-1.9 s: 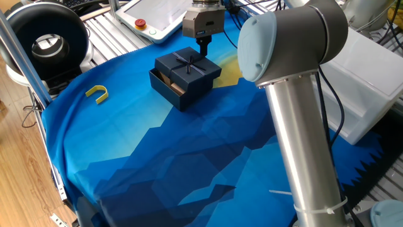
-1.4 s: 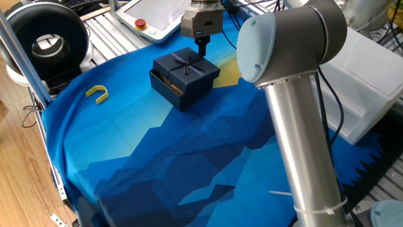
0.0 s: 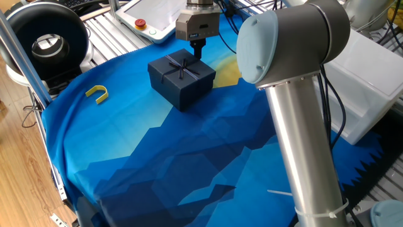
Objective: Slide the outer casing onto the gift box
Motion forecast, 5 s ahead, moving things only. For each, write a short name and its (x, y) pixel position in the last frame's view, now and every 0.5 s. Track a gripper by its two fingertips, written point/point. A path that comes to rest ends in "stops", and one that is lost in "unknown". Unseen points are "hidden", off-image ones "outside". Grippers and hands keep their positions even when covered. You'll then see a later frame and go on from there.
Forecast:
gripper: (197, 59)/(198, 59) (197, 59)/(198, 59) (197, 59)/(198, 59) (196, 59)/(198, 59) (196, 61)/(197, 60) (196, 60)/(198, 60) (202, 58)/(204, 57) (202, 51)/(203, 51) (192, 44)/(193, 43) (192, 44)/(193, 43) (173, 42)/(175, 41)

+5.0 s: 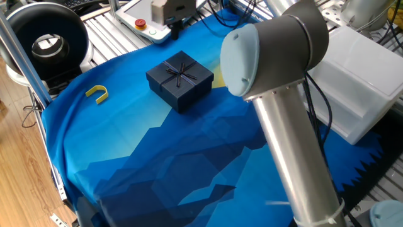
gripper: (173, 40)/(175, 40) (180, 42)/(181, 41) (175, 29)/(176, 29) (161, 23)/(163, 22) (155, 28)/(156, 27) (155, 31)/(157, 30) (163, 29)/(165, 28) (166, 31)/(168, 30) stops

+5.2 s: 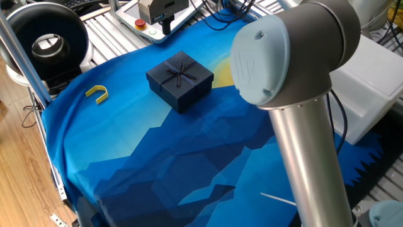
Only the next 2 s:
gripper: (165, 35)/(167, 34) (162, 43)/(164, 42) (169, 48)/(171, 47) (169, 38)/(171, 37) (169, 33)/(171, 32)

